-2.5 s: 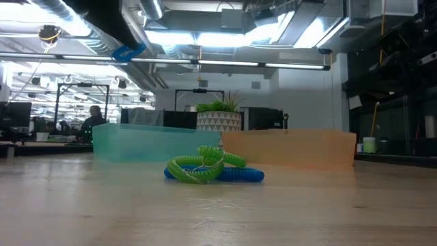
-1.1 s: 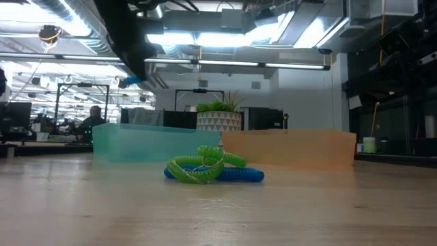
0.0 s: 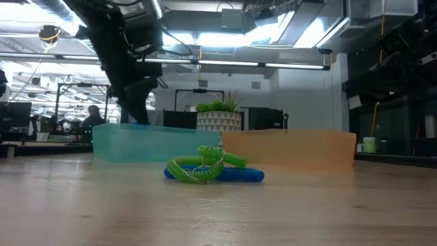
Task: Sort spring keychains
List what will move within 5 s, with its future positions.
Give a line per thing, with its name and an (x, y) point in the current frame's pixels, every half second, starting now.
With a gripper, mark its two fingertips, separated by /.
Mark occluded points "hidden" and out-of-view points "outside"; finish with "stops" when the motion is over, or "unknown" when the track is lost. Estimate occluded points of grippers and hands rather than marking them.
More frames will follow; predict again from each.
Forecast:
blue spring keychain: (139, 131) (143, 145) (145, 153) stops
green spring keychain: (221, 156) (221, 156) (221, 156) (221, 156) (221, 156) (221, 156) (221, 156) (223, 156) (228, 157) (229, 159) (235, 160)
green spring keychain: (195, 169) (195, 169) (195, 169) (195, 169) (195, 169) (195, 169) (195, 169) (197, 169) (199, 169) (199, 169) (206, 170)
blue spring keychain: (238, 175) (238, 175) (238, 175) (238, 175) (238, 175) (238, 175) (238, 175) (240, 175) (243, 175) (243, 175) (249, 174)
robot's left gripper: (145, 125)/(145, 125) (144, 127)/(147, 127) (172, 105)/(177, 104) (207, 39)/(209, 27) (194, 10)/outside (192, 36)/(183, 19) (220, 67)/(215, 56) (205, 125)/(194, 123) (212, 147)/(200, 155) (215, 141)/(193, 153) (233, 137)/(211, 153)

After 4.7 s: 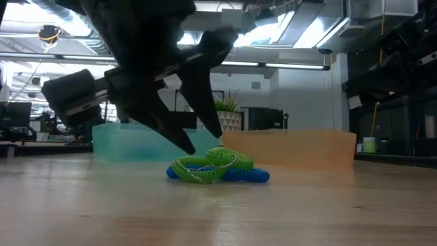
green spring keychain: (229, 159) (239, 161) (244, 163) (242, 152) (239, 119) (233, 67) (221, 61) (219, 57) (232, 59) (246, 64) (255, 71)
green spring keychain: (199, 169) (211, 171) (216, 175) stops
blue spring keychain: (243, 175) (253, 173) (257, 172) (254, 171) stops
robot's left gripper: (218, 137)/(194, 151) (239, 154)/(218, 171) (243, 159)/(225, 175) (236, 165)/(233, 168) (243, 112)/(240, 115) (235, 47)/(235, 48) (220, 43)/(219, 44) (224, 49)/(224, 49) (235, 53)/(236, 53) (253, 52)/(253, 52) (267, 37)/(267, 37)

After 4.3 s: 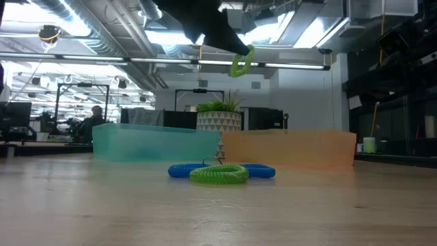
green spring keychain: (242, 61) (251, 68) (261, 76) (270, 83) (270, 112) (272, 127) hidden hidden hidden hidden hidden
robot's left gripper: (247, 53)/(247, 53) (262, 43)/(263, 43) (265, 46)/(265, 46) (272, 78)/(272, 78) (273, 103)/(274, 103) (265, 106)/(269, 108) (273, 96)/(280, 97) (289, 40)/(295, 35) outside outside outside

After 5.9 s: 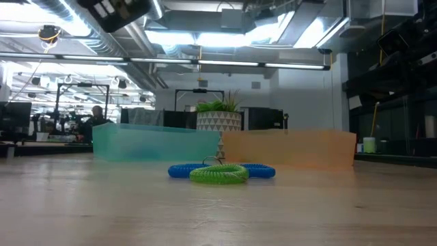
blue spring keychain: (193, 171) (193, 171) (193, 171) (193, 171) (192, 171) (191, 171) (189, 171) (179, 168) (158, 139) (152, 61) (156, 12)
robot's left gripper: outside (84, 32)/outside (140, 105)/(120, 102) (170, 144)/(151, 152) (185, 164)/(157, 179) (180, 181)/(156, 189) (176, 184)/(165, 186) (159, 176)/(154, 177) (147, 141)/(142, 141) (145, 36)/(141, 34) outside

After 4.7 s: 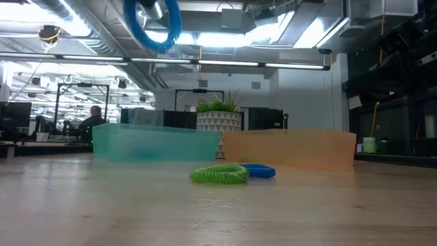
blue spring keychain: (152, 21) (158, 5) (160, 10) (160, 20) (158, 34) (158, 34) (158, 33) (153, 41) (149, 69) (147, 100) (145, 125)
robot's left gripper: outside outside outside (155, 8)/(154, 6) (158, 25)/(157, 24) (160, 24)/(160, 23) (161, 24)/(161, 23) (157, 26)/(158, 25) (155, 60)/(156, 59) (152, 99)/(152, 99) (149, 116)/(150, 116)

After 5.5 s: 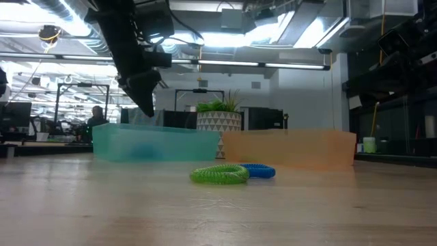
robot's left gripper: (148, 115)/(151, 117) (150, 103)/(154, 105) (160, 78)/(164, 77) (167, 64)/(169, 60) (170, 42)/(168, 33) (185, 57)/(179, 48) (213, 93)/(208, 90) (205, 97)/(201, 90) (203, 145)/(199, 145) (211, 175)/(207, 174) (216, 178)/(215, 178)

